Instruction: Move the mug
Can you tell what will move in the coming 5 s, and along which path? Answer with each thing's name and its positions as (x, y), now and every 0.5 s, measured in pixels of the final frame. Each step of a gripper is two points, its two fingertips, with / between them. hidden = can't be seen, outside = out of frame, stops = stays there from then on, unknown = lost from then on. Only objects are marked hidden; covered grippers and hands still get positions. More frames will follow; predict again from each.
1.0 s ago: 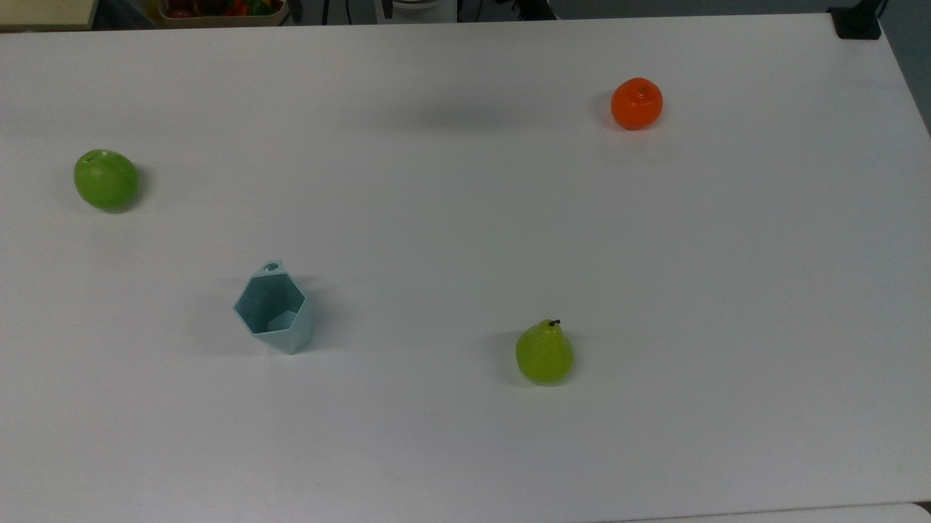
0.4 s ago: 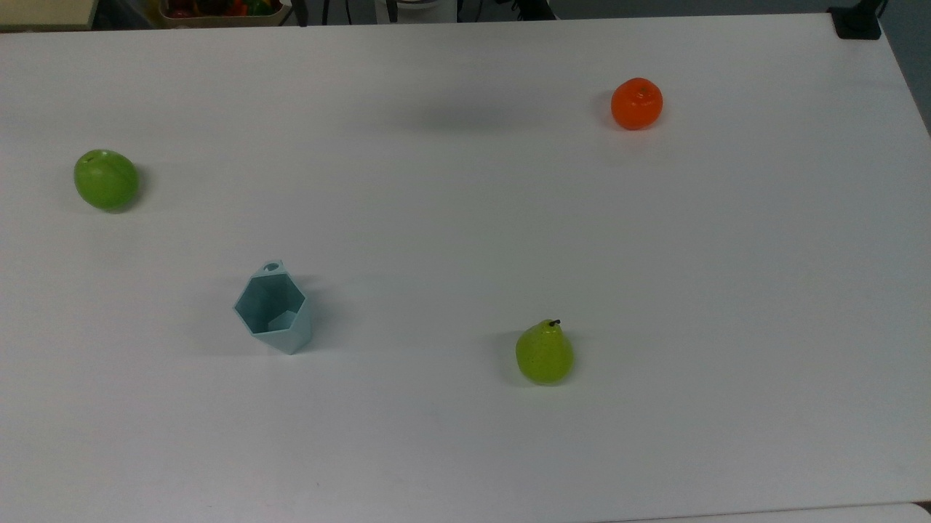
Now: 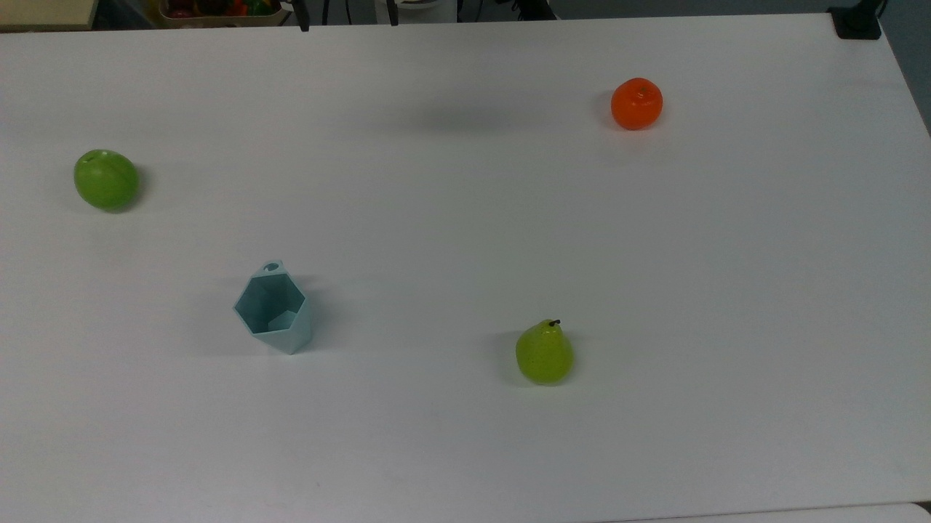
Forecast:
teal hexagonal mug: (275, 309) (275, 309) (275, 309) (275, 309) (275, 309) (275, 309) (275, 309) (275, 311) (273, 313) (269, 301) (275, 234)
gripper: (309, 25)/(390, 20) (283, 66)/(364, 58) (239, 133)/(318, 132) (235, 189)/(310, 190) (240, 233)/(311, 235) (242, 259)/(309, 261) (248, 281)/(302, 284) (262, 289)/(290, 291) (266, 291)/(285, 292) (264, 285)/(282, 286) (265, 219)/(285, 219)

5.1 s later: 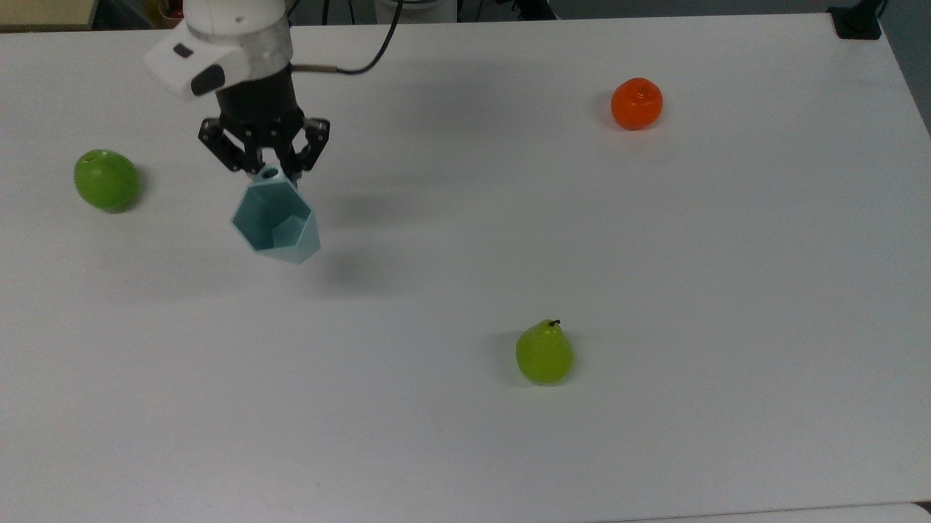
teal hexagonal mug: (276, 216) (306, 80) (339, 54) (356, 99) (354, 124) (354, 139) stops
gripper: (269, 193)/(289, 193) (296, 48)/(316, 46) (329, 28)/(347, 26) (345, 78)/(361, 77) (342, 107)/(358, 107) (342, 118)/(358, 118) (343, 113)/(363, 112) (325, 101)/(384, 98) (330, 45)/(394, 40) outside outside

